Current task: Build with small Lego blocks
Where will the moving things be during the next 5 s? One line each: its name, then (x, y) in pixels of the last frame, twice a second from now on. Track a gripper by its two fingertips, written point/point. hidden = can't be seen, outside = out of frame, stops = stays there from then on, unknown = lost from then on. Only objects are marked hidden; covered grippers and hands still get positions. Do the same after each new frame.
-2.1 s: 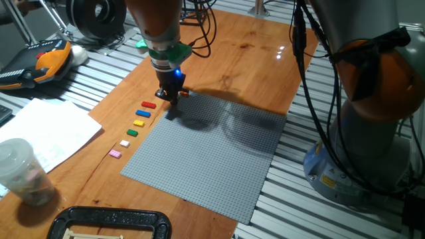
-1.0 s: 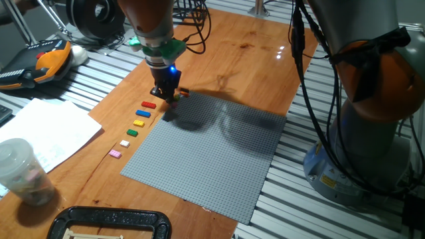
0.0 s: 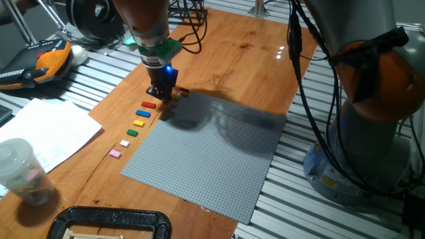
gripper: (165, 101)/(168, 98) (166, 100)/(168, 98) (166, 100)/(168, 98) (166, 100)/(167, 99) (155, 104)/(160, 99) (151, 105)/(156, 100) (148, 106)/(153, 100) (146, 106)/(151, 101) (147, 106)/(149, 102) (149, 104)/(152, 101) (155, 103)/(157, 100)

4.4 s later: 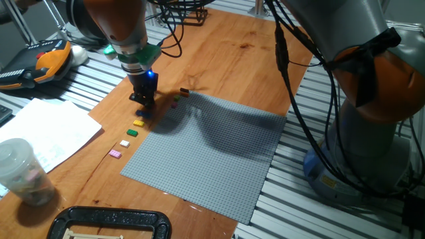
red Lego brick: (149, 106) (154, 106) (159, 107) (161, 107) (161, 107) (162, 108) (166, 109) (169, 110) (170, 111) stops
gripper: (148, 105)/(151, 102) (154, 103)/(156, 100) (159, 105)/(161, 101) (160, 106)/(163, 103) (160, 106)/(162, 103) (160, 106)/(163, 102) (165, 108)/(167, 105) (167, 109)/(169, 106) (168, 110)/(171, 107) stops

